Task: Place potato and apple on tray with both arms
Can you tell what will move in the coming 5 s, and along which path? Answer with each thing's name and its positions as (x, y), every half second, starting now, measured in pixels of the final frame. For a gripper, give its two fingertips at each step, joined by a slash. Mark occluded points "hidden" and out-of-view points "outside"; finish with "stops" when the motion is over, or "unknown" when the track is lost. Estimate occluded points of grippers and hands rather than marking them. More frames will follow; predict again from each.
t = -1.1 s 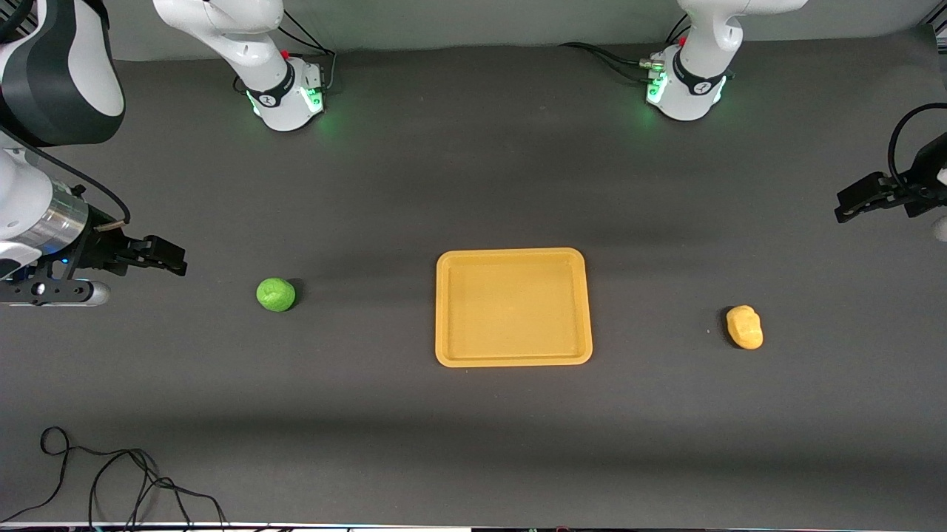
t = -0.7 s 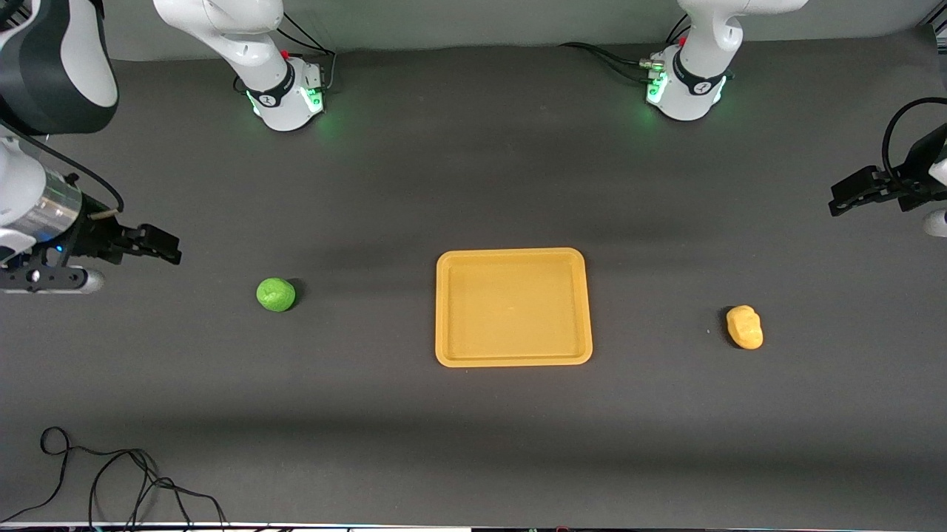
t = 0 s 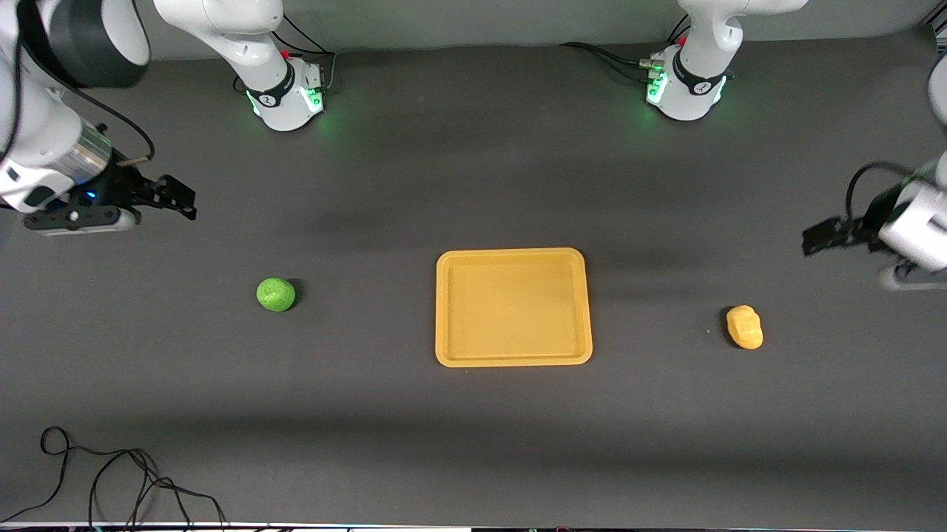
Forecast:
green apple: (275, 294) (275, 294) (275, 294) (275, 294) (275, 294) (301, 293) (328, 293) (331, 295) (337, 295) (357, 298) (421, 301)
yellow potato: (744, 327) (744, 327) (744, 327) (744, 327) (744, 327) (743, 322) (725, 312) (672, 296) hidden hidden hidden
robot's left gripper: (807, 252)/(866, 249) (763, 313)/(813, 310) (752, 331)/(797, 327) (721, 331)/(762, 329) (723, 328)/(764, 328) (726, 326)/(752, 326) (721, 311)/(748, 310) (628, 294)/(656, 290) (554, 297)/(579, 292) (551, 300)/(577, 295) (560, 298)/(601, 291)
robot's right gripper: (144, 221)/(194, 217) (212, 276)/(252, 273) (235, 287)/(271, 284) (256, 288)/(291, 288) (260, 292)/(287, 294) (294, 282)/(324, 288) (312, 287)/(342, 295) (315, 286)/(346, 294) (320, 285)/(350, 293) (337, 289)/(368, 297) (438, 292)/(467, 304)

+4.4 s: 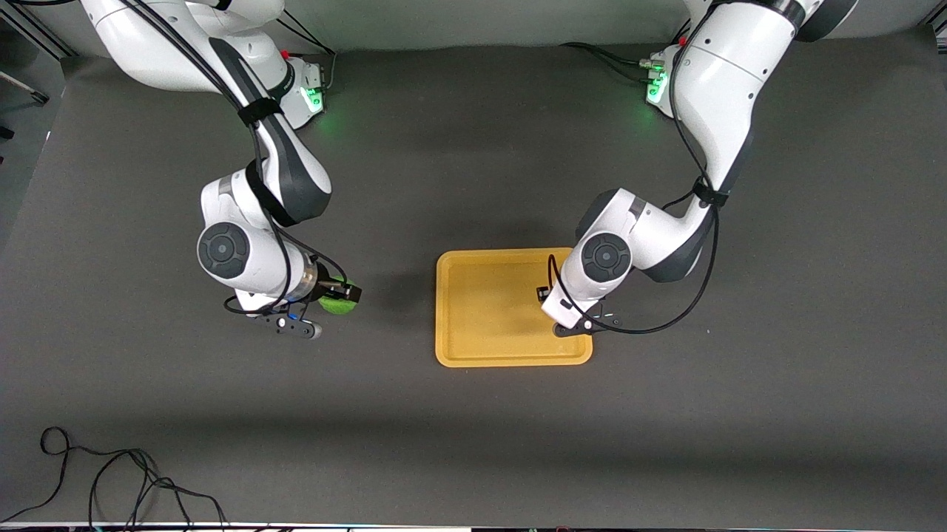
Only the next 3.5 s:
green apple: (339, 297) (403, 300) (466, 304) (482, 304) stops
robot's left gripper: (551, 299)/(576, 295) (545, 297)/(585, 291) (657, 286)/(707, 279) (808, 235)/(870, 232) (856, 214)/(925, 213) (850, 219)/(917, 219) (862, 221)/(931, 220) (868, 223)/(938, 221)
robot's right gripper: (323, 288)/(353, 296) (411, 289)/(441, 301) (467, 295)/(495, 307) (465, 294)/(498, 308) (434, 297)/(472, 314) (285, 297)/(332, 304) (192, 246)/(243, 250) (174, 240)/(225, 242)

